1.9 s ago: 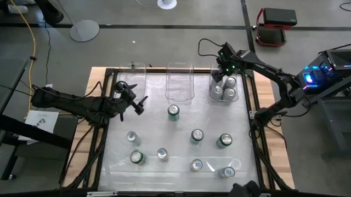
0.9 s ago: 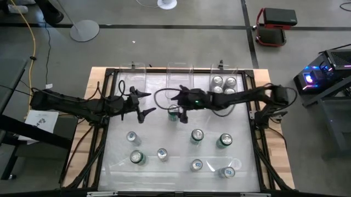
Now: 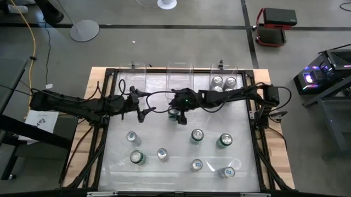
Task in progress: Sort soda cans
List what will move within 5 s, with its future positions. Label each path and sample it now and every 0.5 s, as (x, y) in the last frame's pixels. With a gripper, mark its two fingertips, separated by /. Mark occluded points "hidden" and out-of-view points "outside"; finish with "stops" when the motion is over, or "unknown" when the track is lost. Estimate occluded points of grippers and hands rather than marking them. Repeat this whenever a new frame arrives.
green soda can: (173, 113) (173, 113) (173, 113) (174, 112) (175, 112) hidden (178, 108) (183, 90) (185, 90) (185, 93) (185, 94)
robot's right gripper: (169, 117)/(169, 105) (171, 118)/(169, 106) (170, 118)/(169, 106) (170, 116)/(168, 104) (175, 117)/(169, 106) (177, 116)/(172, 105) (175, 118)/(172, 108) (177, 90)/(180, 79) (183, 92)/(189, 85) (182, 97)/(188, 88) (183, 98)/(189, 89)

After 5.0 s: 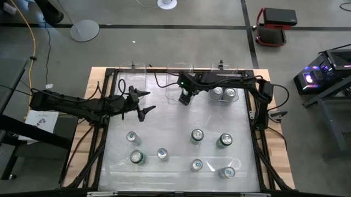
green soda can: (197, 137) (197, 137) (197, 137) (197, 137) (197, 137) hidden (175, 89) (174, 92) stops
robot's right gripper: (183, 98)/(189, 89) (184, 101)/(188, 90) (193, 139)/(193, 125) (197, 142)/(198, 129) (194, 140)/(195, 130) (175, 101)/(179, 90) (173, 91)/(176, 83) (171, 96)/(174, 87) (170, 99)/(174, 89) (170, 97)/(173, 87) (177, 99)/(179, 87)

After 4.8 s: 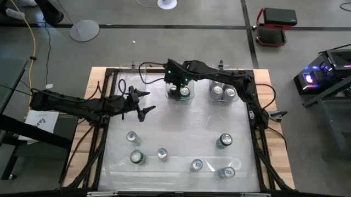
green soda can: (224, 141) (224, 141) hidden (224, 141) (217, 139) (207, 126) (197, 105) (187, 85) (185, 82) stops
robot's left gripper: (150, 93)/(155, 106) (150, 96)/(155, 108) (151, 94)/(156, 107) (151, 94)/(156, 107) (151, 94)/(156, 107) (151, 93)/(156, 106) (151, 93)/(156, 106) (151, 93)/(156, 106) (151, 94)/(156, 106) (151, 94)/(156, 106) (149, 98)/(152, 113)
robot's right gripper: (171, 94)/(174, 83) (194, 116)/(196, 102) (219, 140)/(226, 129) (223, 144)/(229, 134) (222, 145)/(227, 136) (193, 122)/(196, 112) (181, 79)/(185, 69) (186, 84)/(190, 76) (185, 87)/(189, 78) (186, 84)/(190, 75) (187, 92)/(190, 78)

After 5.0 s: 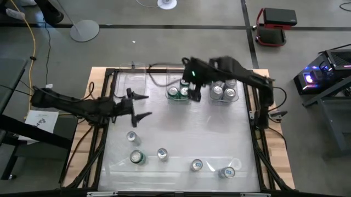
green soda can: (138, 158) (138, 158) (138, 158) (138, 158) (138, 158) (138, 158) (138, 158) (138, 157) (138, 151) (138, 146) (143, 131)
robot's left gripper: (149, 98)/(152, 113) (143, 108)/(141, 126) (146, 121)/(141, 137) (142, 144)/(135, 159) (140, 148)/(133, 163) (138, 147)/(130, 160) (143, 152)/(134, 164) (142, 151)/(135, 164) (141, 151)/(135, 164) (141, 150)/(136, 161) (144, 121)/(140, 133)
robot's right gripper: (187, 92)/(190, 78) (180, 121)/(186, 108) (187, 123)/(197, 114) (186, 120)/(192, 109) (188, 122)/(195, 111) (189, 126)/(196, 115) (189, 128)/(196, 116) (193, 129)/(198, 118) (193, 130)/(199, 118) (194, 130)/(200, 119) (201, 129)/(208, 119)

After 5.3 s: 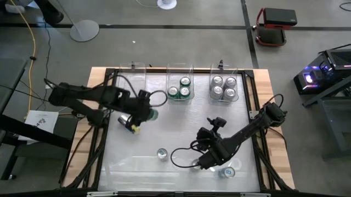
green soda can: (150, 114) (165, 76) (168, 78) (172, 80) (175, 81) stops
slim blue and silver can: (128, 124) (133, 119) (135, 117) (137, 115) (139, 114) (139, 114) (139, 114) (139, 114) (139, 114) hidden (134, 121)
robot's left gripper: (151, 106)/(147, 117) (163, 69)/(162, 81) (173, 70)/(171, 79) (174, 74)/(171, 83) (175, 73)/(173, 84) (168, 68)/(165, 80) (149, 89)/(149, 102) (131, 105)/(135, 115) (137, 110)/(144, 118) (147, 112)/(150, 116) (141, 129)/(142, 130)
robot's right gripper: (200, 129)/(208, 118) (199, 128)/(207, 118) (199, 127)/(208, 117) (199, 127)/(208, 117) (199, 127)/(208, 117) (197, 124)/(206, 114) (183, 125)/(188, 112) (167, 117)/(169, 104) (175, 111)/(177, 98) stops

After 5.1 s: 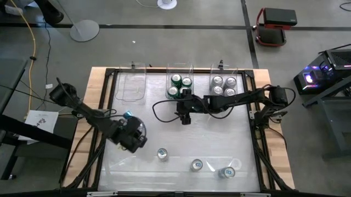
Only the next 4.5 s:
slim blue and silver can: (134, 121) (129, 126) hidden hidden (126, 130) (124, 133) (122, 137) (120, 139) (120, 138) (125, 138)
robot's left gripper: (140, 131)/(141, 132) (124, 136)/(127, 140) (124, 126)/(124, 139) (124, 123)/(119, 134) (125, 123)/(122, 130) (126, 126)/(126, 128) (121, 131)/(117, 140) (120, 131)/(115, 141) (118, 131)/(116, 138) (119, 135)/(118, 142)

